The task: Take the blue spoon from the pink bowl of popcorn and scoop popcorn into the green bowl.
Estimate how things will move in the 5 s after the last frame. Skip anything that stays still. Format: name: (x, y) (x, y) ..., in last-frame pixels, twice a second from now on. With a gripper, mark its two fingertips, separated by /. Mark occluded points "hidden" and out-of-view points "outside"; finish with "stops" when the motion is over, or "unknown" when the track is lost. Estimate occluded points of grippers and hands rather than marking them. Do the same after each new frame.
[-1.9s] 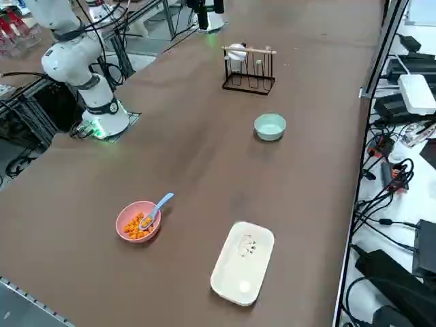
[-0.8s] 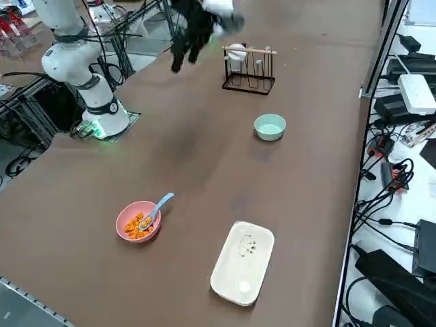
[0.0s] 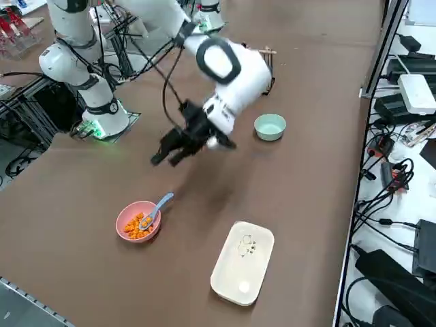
blue spoon: (155, 212) (155, 212) (155, 212) (155, 212) (155, 212) (155, 212) (155, 212) (154, 211) (153, 211) (156, 200) (170, 177)
small clump of orange popcorn: (146, 222) (146, 222) (146, 222) (146, 222) (146, 222) (146, 222) (146, 222) (145, 221) (145, 221) (146, 211) (160, 188)
gripper: (153, 161)/(172, 164) (164, 181)/(182, 187) (159, 187)/(176, 195) (154, 191)/(170, 200) (155, 198)/(167, 206) (158, 200)/(165, 205) (158, 200)/(165, 204) (157, 201)/(163, 205) (158, 201)/(160, 203) (158, 193)/(160, 195) (174, 166)/(176, 169)

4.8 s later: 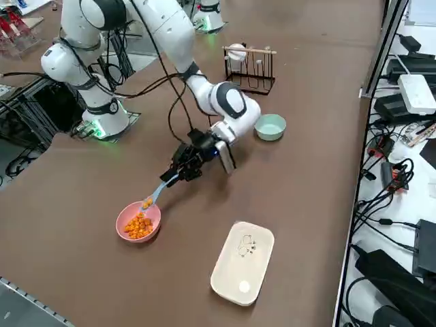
blue spoon: (158, 193) (182, 162) (206, 130) (228, 104) (242, 90) (255, 89) (267, 91) (268, 95) (268, 97) (269, 94) (253, 101)
small clump of orange popcorn: (148, 204) (173, 173) (197, 142) (220, 116) (236, 103) (251, 102) (265, 104) (266, 108) (264, 111) hidden hidden
gripper: (163, 182)/(165, 185) (192, 147)/(194, 150) (215, 114)/(217, 117) (233, 87)/(235, 89) (244, 75)/(245, 77) (260, 76)/(261, 78) (270, 81)/(270, 83) (268, 85)/(269, 86) (269, 88)/(270, 89) (273, 81)/(274, 81) (265, 80)/(266, 80)

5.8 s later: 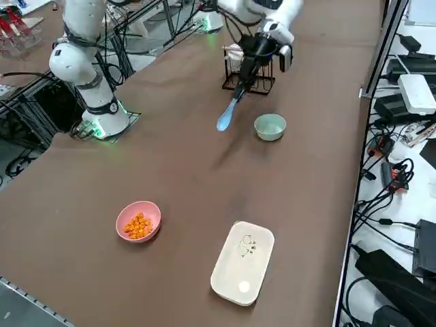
blue spoon: (230, 111) (200, 141) (171, 171) (148, 195) (147, 204) (145, 212) stops
gripper: (233, 100)/(234, 101) (191, 130)/(193, 131) (163, 164)/(165, 165) (151, 184)/(153, 185) (144, 198)/(147, 199) (142, 195)/(155, 197) (155, 168)/(173, 170) (174, 125)/(196, 125) (188, 90)/(211, 84) (186, 52)/(208, 40) (181, 33)/(199, 17)

